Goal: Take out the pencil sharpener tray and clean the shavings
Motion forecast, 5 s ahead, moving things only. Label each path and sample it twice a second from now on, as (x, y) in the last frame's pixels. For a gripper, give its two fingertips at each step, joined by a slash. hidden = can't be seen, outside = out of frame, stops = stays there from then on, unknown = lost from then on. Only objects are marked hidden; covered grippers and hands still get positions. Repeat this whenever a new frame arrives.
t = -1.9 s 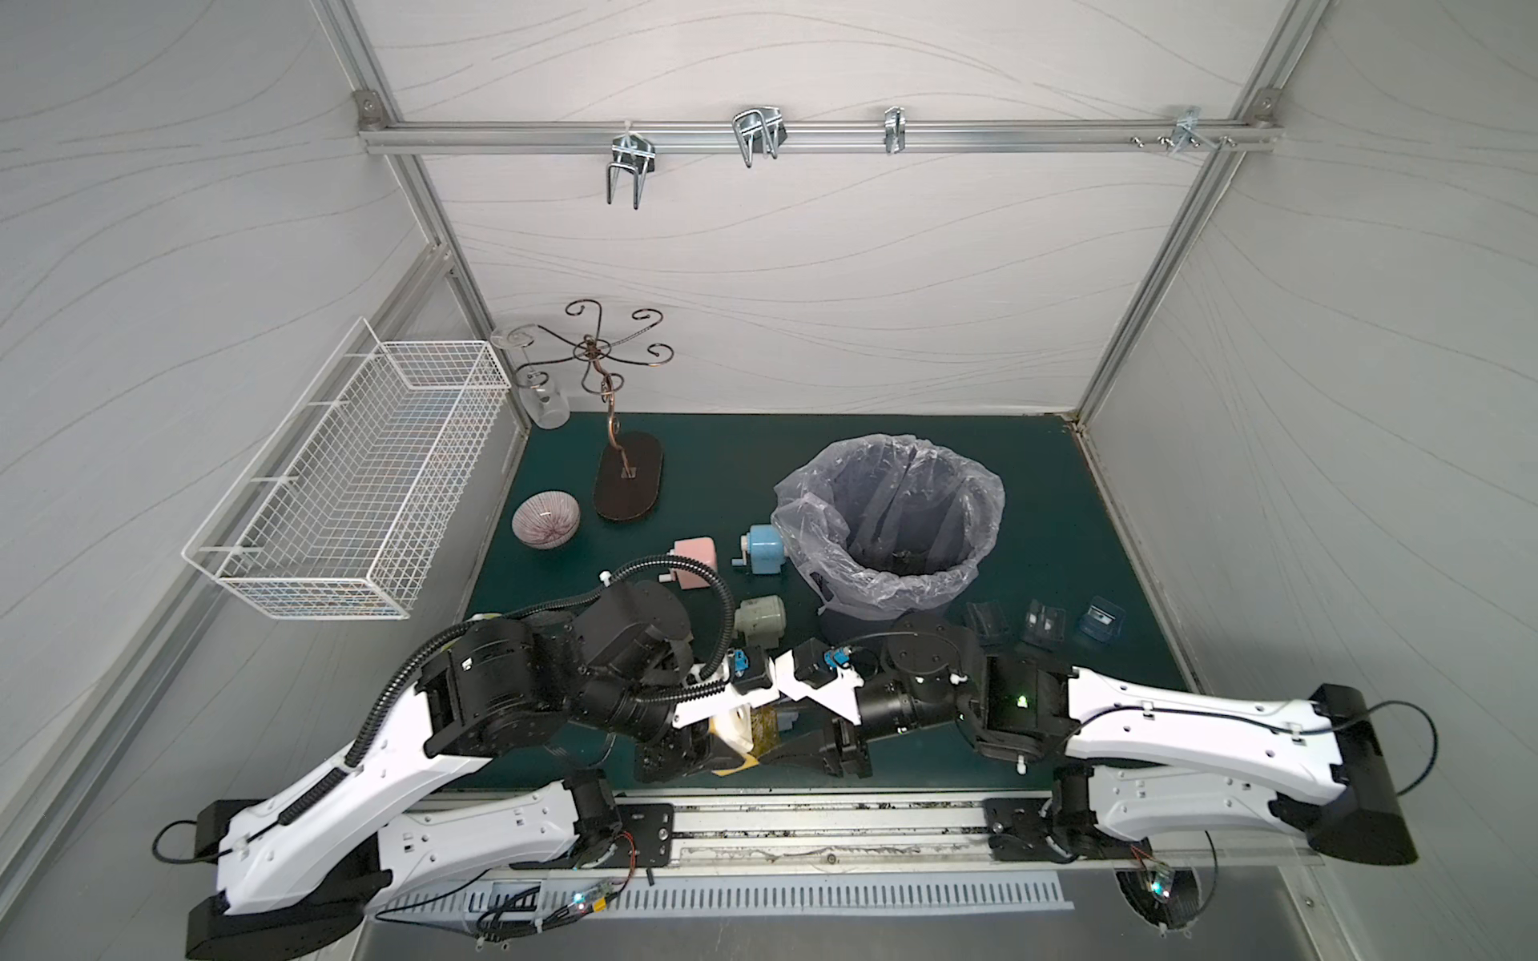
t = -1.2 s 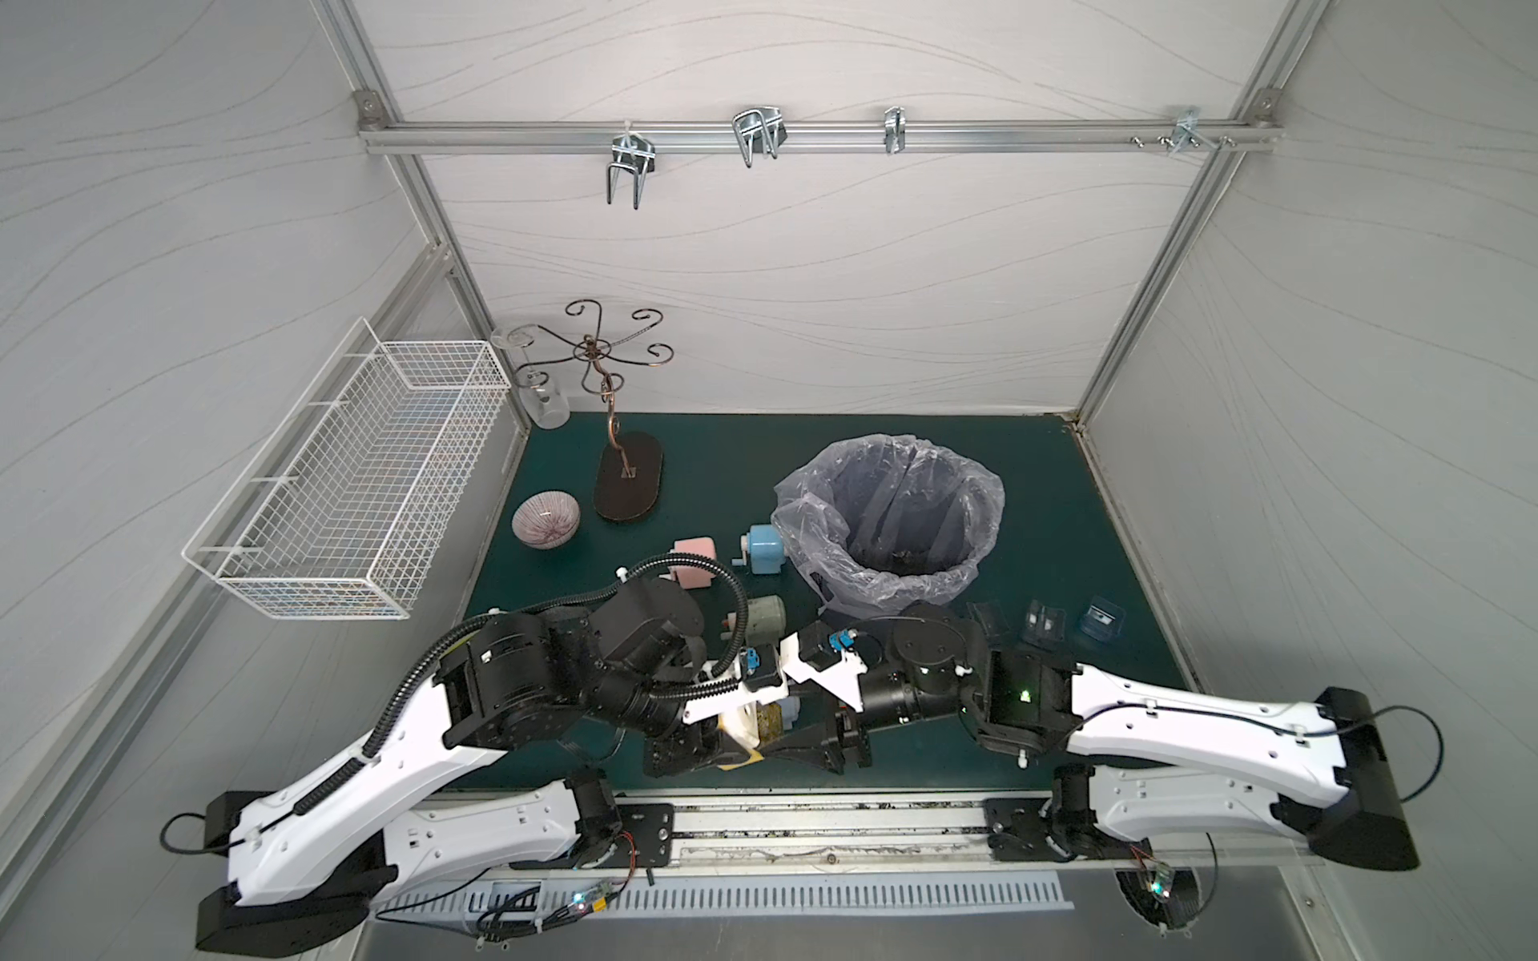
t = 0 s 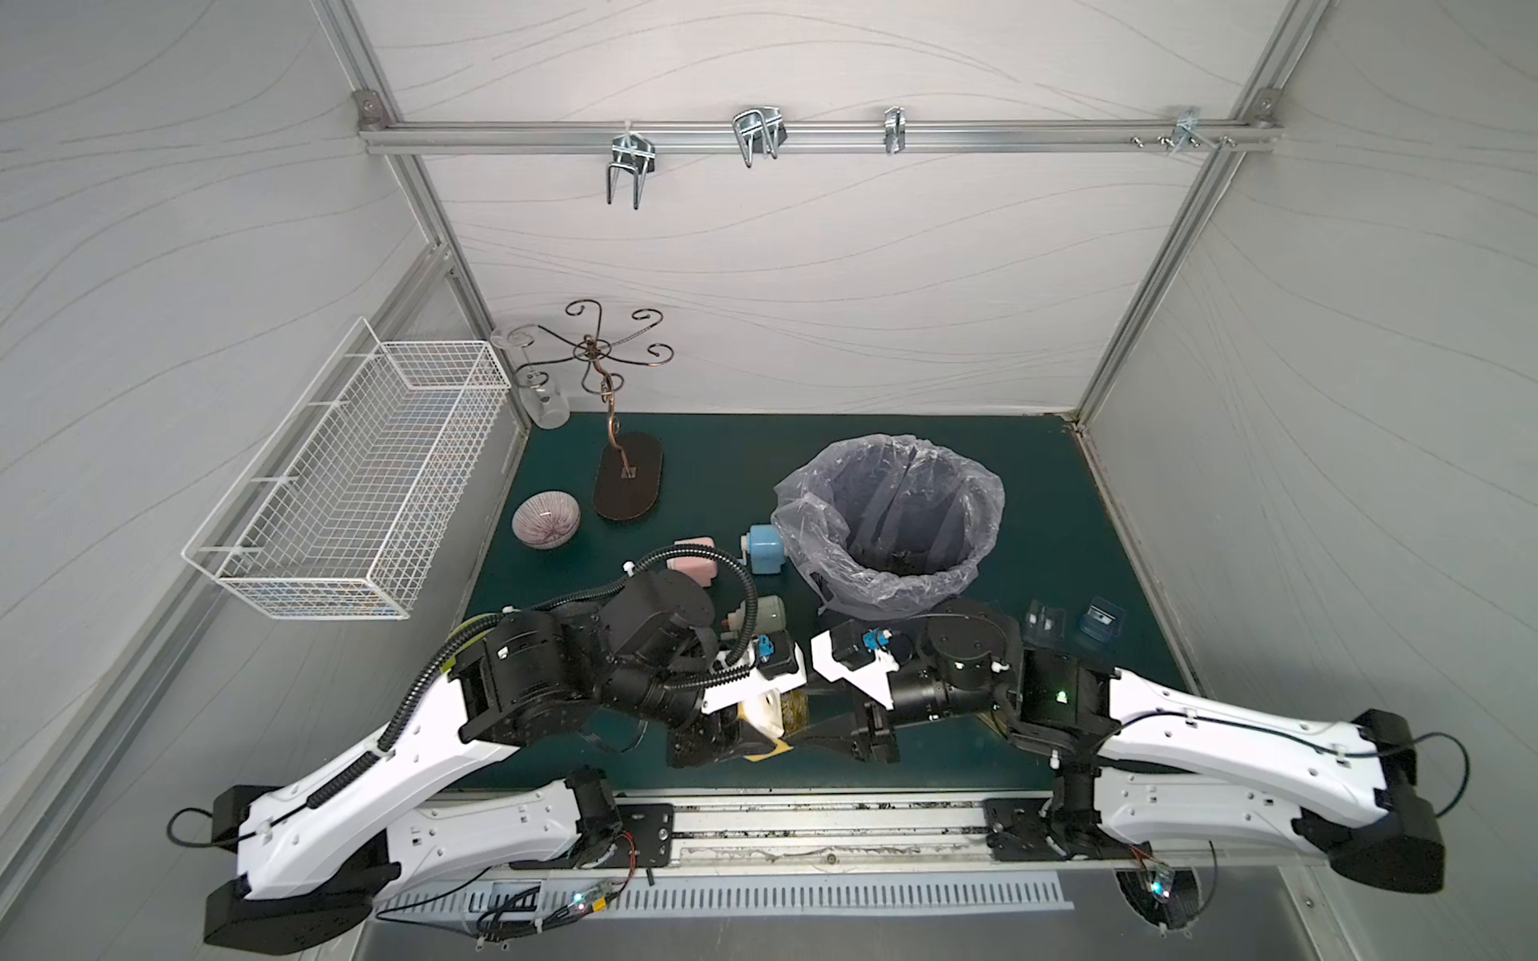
yellow pencil sharpener: (762, 723) (752, 729) (743, 735) (734, 740) (717, 740) (700, 740) hidden hidden hidden hidden hidden
translucent yellow shavings tray: (788, 709) (799, 701) (811, 693) (822, 682) (854, 605) (887, 529) (907, 483) (910, 477) (909, 466) (987, 477) (1058, 516)
left gripper: (774, 747)/(767, 697) (763, 753)/(757, 703) (753, 759)/(748, 709) (741, 764)/(739, 714) (725, 763)/(723, 715) (709, 762)/(707, 715) (693, 762)/(692, 716) (680, 763)/(682, 718) (689, 760)/(686, 715) (690, 742)/(660, 719) (698, 727)/(654, 717)
right gripper: (788, 735)/(795, 687) (803, 725)/(808, 678) (817, 715)/(821, 668) (831, 701)/(834, 656) (866, 626)/(865, 580) (900, 550)/(897, 504) (923, 505)/(918, 458) (927, 499)/(922, 453) (924, 490)/(921, 444) (1000, 493)/(1001, 465) (1061, 531)/(1069, 508)

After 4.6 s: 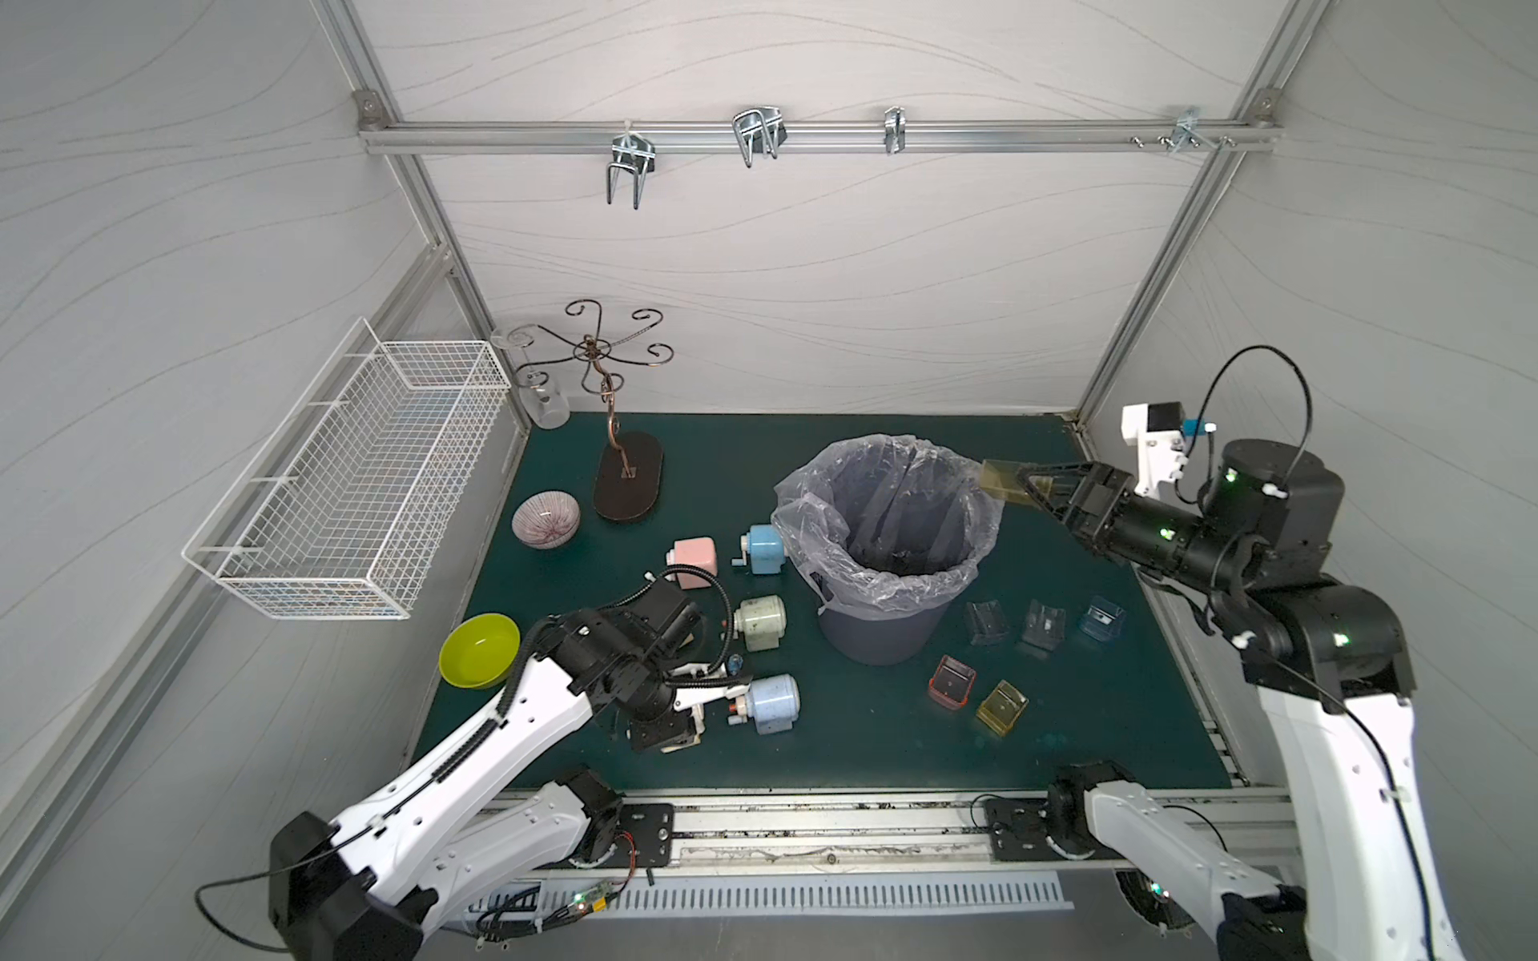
translucent yellow shavings tray: (1007, 480) (1071, 525) (1075, 538) (1064, 554) (1072, 567) hidden hidden hidden hidden (1048, 706) (1048, 706)
left gripper: (690, 738)/(654, 721) (700, 725)/(654, 717) (700, 727)/(653, 718) (697, 737)/(649, 727) (701, 733)/(652, 720) (699, 699)/(658, 694) (702, 692)/(656, 690) (699, 698)/(657, 687) (696, 704)/(658, 684) (698, 695)/(661, 675) (708, 643)/(676, 625)
right gripper: (1019, 495)/(1021, 471) (1072, 539)/(1081, 517) (1073, 553)/(1086, 534) (1062, 567)/(1077, 548) (1063, 595)/(1080, 578) (1053, 637)/(1072, 622) (1012, 646)/(1038, 625) (999, 663)/(1024, 640) (998, 674)/(1022, 650) (1034, 656)/(1058, 626) (1045, 588)/(1068, 550)

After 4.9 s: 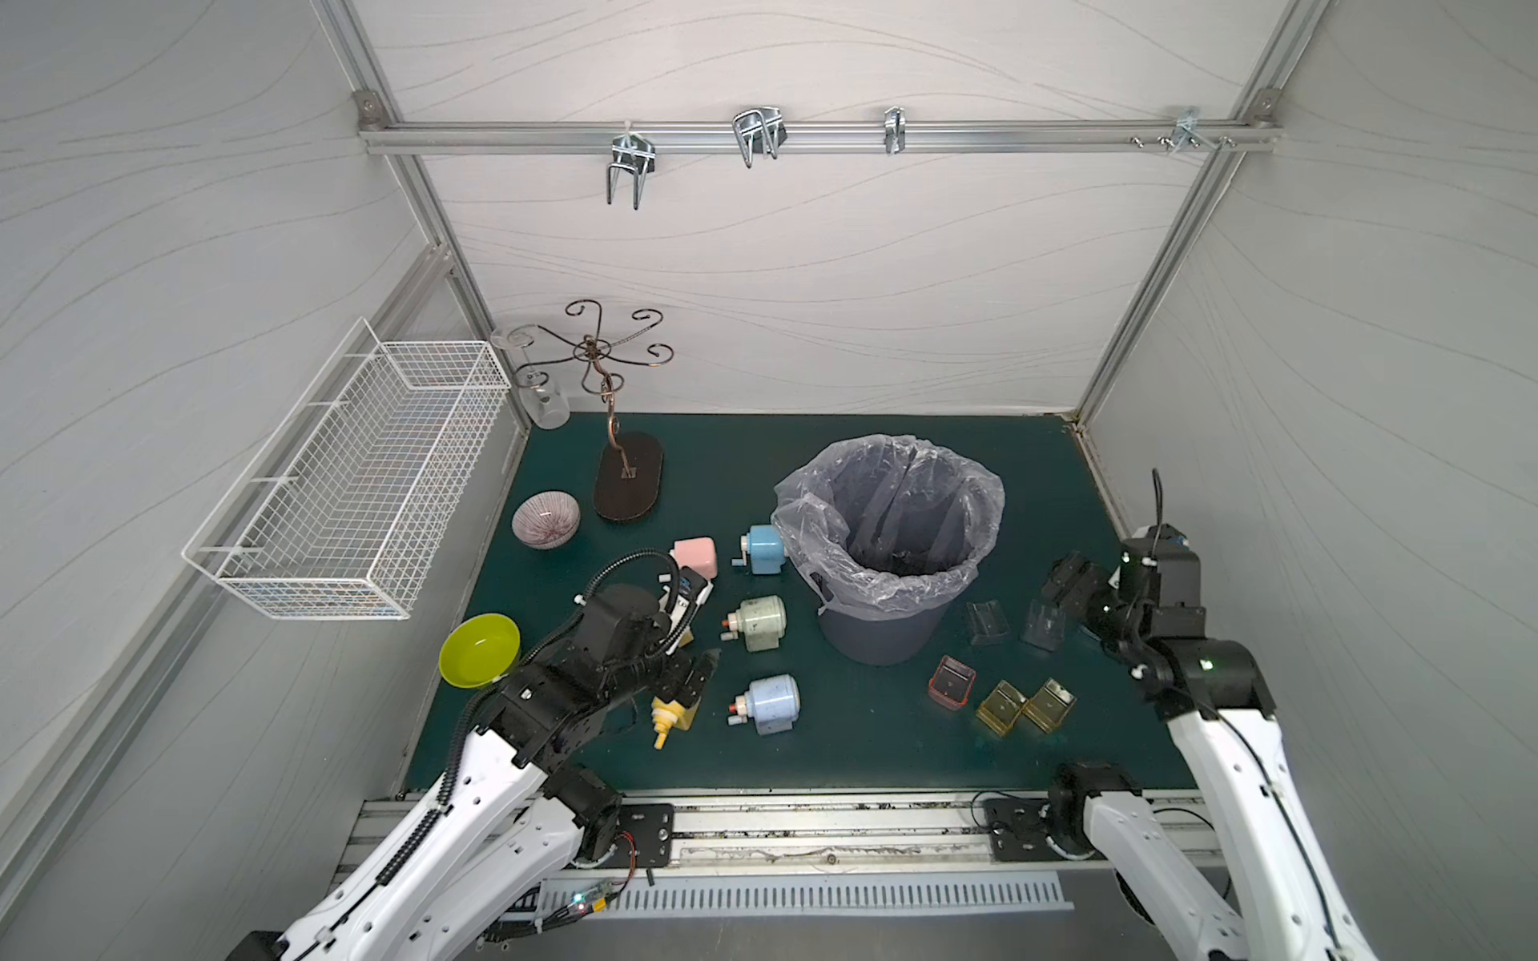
left gripper: (714, 661)/(673, 644) (684, 585)/(681, 565) (658, 571)/(649, 548) (644, 583)/(629, 552) (644, 613)/(621, 580) (654, 630)/(644, 592) (655, 607)/(647, 568) (662, 612)/(661, 572) (670, 599)/(671, 564) (673, 570)/(662, 538) (661, 590)/(653, 563)
right gripper: (1045, 596)/(1072, 555) (1040, 563)/(1054, 532) (1032, 555)/(1045, 528) (1057, 557)/(1077, 528) (1054, 575)/(1078, 539) (1051, 585)/(1078, 546) (1045, 589)/(1071, 550) (1043, 589)/(1069, 550) (1041, 588)/(1066, 550) (1031, 587)/(1047, 550) (1008, 589)/(1019, 561)

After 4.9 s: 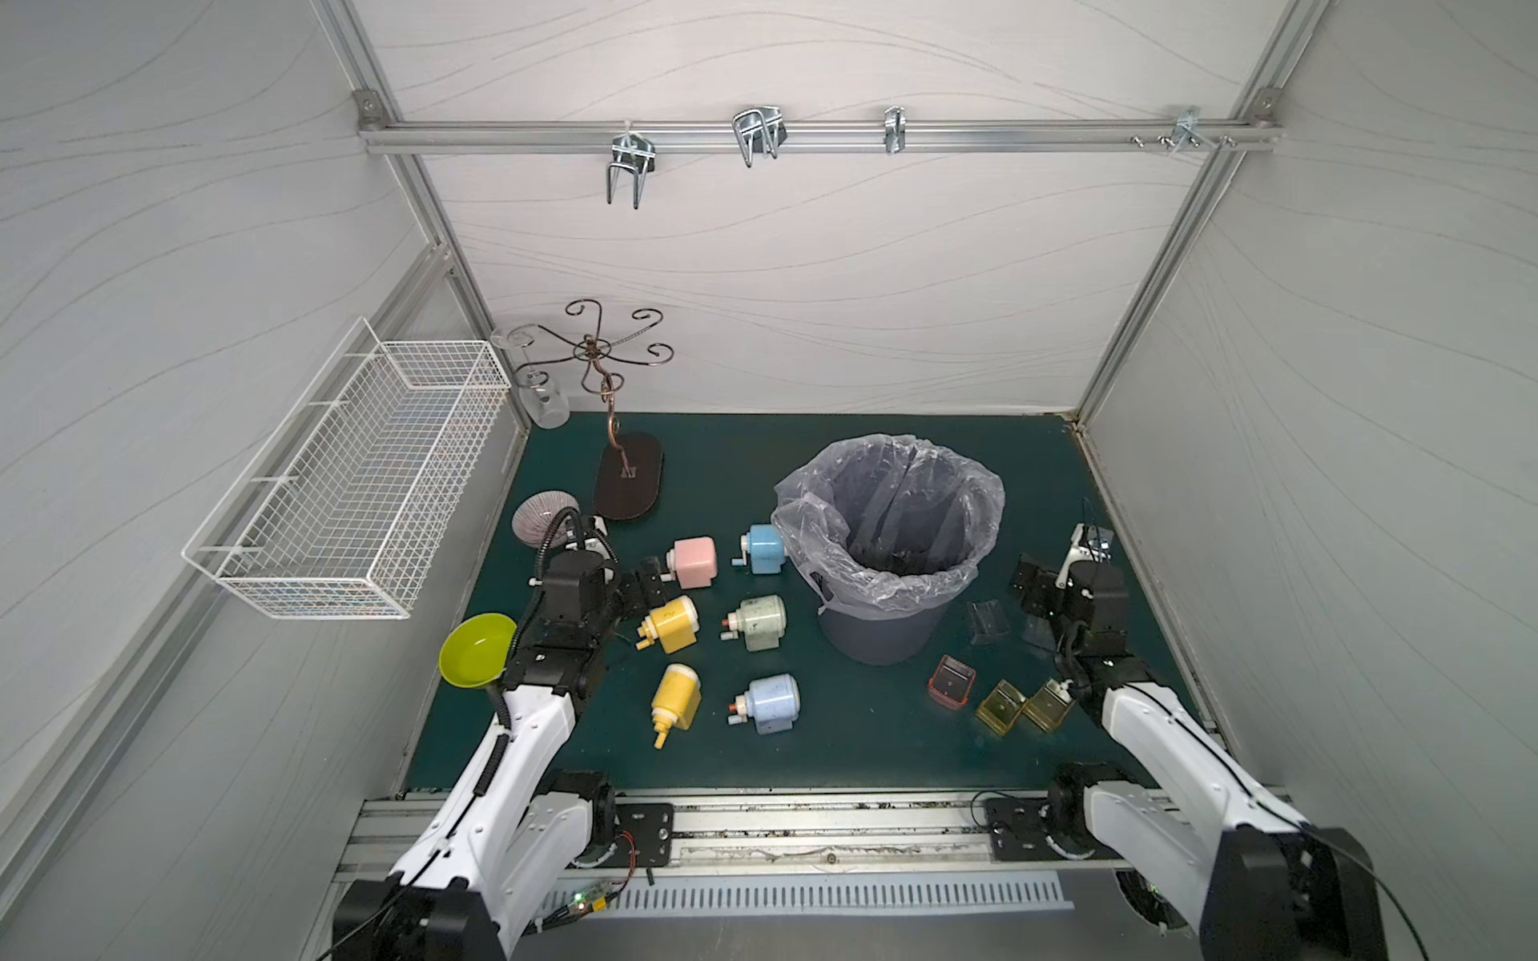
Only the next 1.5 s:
right gripper: (1012, 589)/(1024, 560) (994, 593)/(1002, 566) (984, 580)/(993, 557) (981, 577)/(991, 555)

